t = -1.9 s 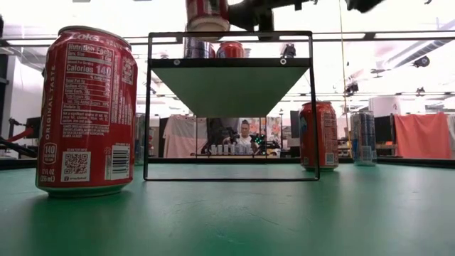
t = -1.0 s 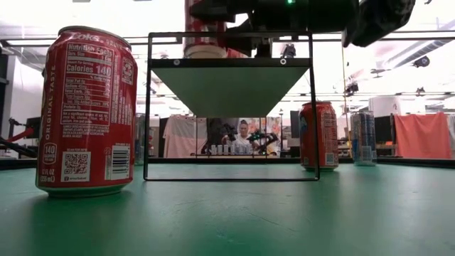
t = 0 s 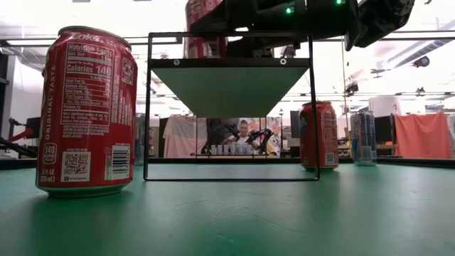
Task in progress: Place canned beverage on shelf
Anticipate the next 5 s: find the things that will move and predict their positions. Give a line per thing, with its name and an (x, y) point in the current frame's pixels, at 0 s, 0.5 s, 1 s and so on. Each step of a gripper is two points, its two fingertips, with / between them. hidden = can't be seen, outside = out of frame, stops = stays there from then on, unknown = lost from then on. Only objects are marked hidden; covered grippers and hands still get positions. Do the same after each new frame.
red Coca-Cola can: (206, 34) (209, 36) (213, 36) (213, 36) (209, 38) (209, 38) (208, 38) (208, 38) (207, 38) (196, 38) (197, 39)
robot's right gripper: (192, 31)/(209, 51) (195, 18)/(214, 44) (213, 2)/(228, 27) (226, 5)/(242, 29) (225, 17)/(235, 27) outside outside outside (191, 6)/(191, 7) (190, 3)/(190, 3) outside

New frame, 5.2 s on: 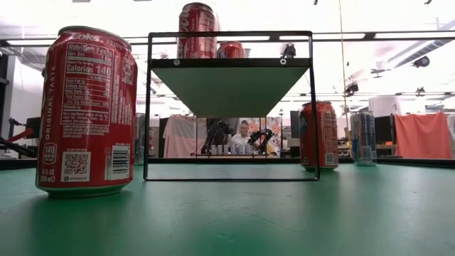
robot's left gripper: outside outside outside (156, 7)/(156, 6) (172, 20)/(172, 20) (170, 22)/(170, 22) (169, 27)/(169, 27) (160, 26)/(160, 26) (129, 4)/(129, 4) (124, 2)/(124, 2) (124, 3)/(124, 3)
robot's right gripper: outside (226, 13)/(226, 13) (225, 26)/(226, 26) (218, 23)/(219, 24) (215, 21)/(216, 21) (214, 12)/(214, 12) (215, 12)/(215, 12) (215, 2)/(215, 3) outside (188, 7)/(189, 7) (189, 11)/(189, 11)

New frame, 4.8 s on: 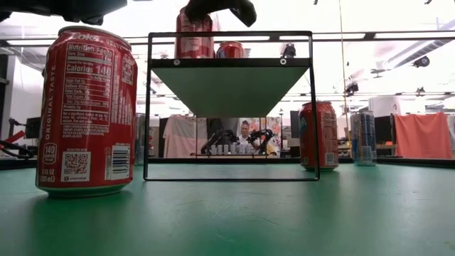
robot's left gripper: (124, 2)/(124, 2) (125, 3)/(125, 3) (125, 3)/(125, 3) (125, 3)/(125, 3) (125, 3)/(125, 3) (133, 7)/(133, 7) (144, 9)/(144, 9) stops
robot's right gripper: (188, 15)/(189, 16) outside (188, 8)/(188, 9) (183, 9)/(184, 9) (185, 4)/(185, 4) (203, 5)/(203, 5) (207, 16)/(207, 17) (203, 7)/(203, 7) outside (217, 7)/(217, 7) (211, 22)/(212, 22)

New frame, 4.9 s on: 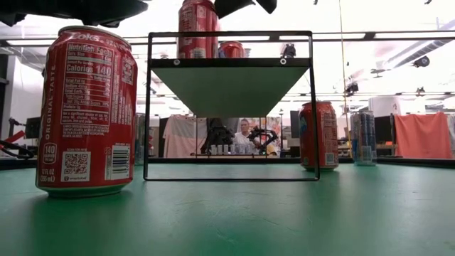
red Coca-Cola can: (198, 35) (190, 33) (188, 33) (188, 33) (188, 34) (188, 36) (188, 37) stops
robot's left gripper: (146, 7)/(146, 7) (146, 5)/(146, 5) (151, 12)/(151, 12) (157, 14)/(157, 14) (157, 14)/(157, 14) (157, 14)/(157, 14) (157, 2)/(157, 2) (161, 24)/(161, 24) (169, 25)/(169, 25) outside outside
robot's right gripper: (214, 19)/(214, 19) (201, 17)/(201, 17) outside outside (200, 2)/(200, 3) (205, 9)/(205, 9) (241, 0)/(242, 1) (259, 8)/(260, 8) (265, 12)/(265, 12) (312, 39)/(313, 39) (320, 66)/(320, 66)

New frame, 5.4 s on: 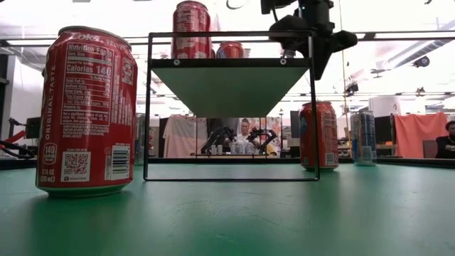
orange soda can: (318, 136) (318, 136) (318, 136) (318, 136) (309, 87) (300, 38) (295, 9) hidden hidden hidden hidden
robot's right gripper: (319, 78)/(319, 78) (304, 78)/(324, 80) (305, 94)/(334, 95) (303, 109)/(333, 110) (309, 122)/(334, 122) (310, 49)/(331, 55) outside outside outside outside outside

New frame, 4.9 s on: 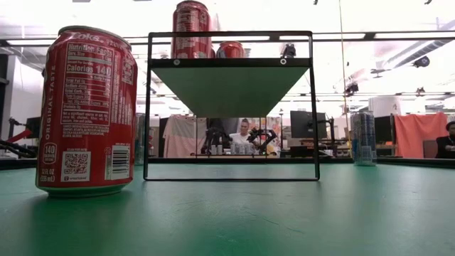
orange soda can: hidden hidden hidden hidden hidden hidden hidden hidden (269, 18) (267, 39) (268, 50)
robot's right gripper: outside outside outside outside outside outside outside outside outside/(263, 3) (259, 30)/(264, 43) (261, 43)/(263, 55)

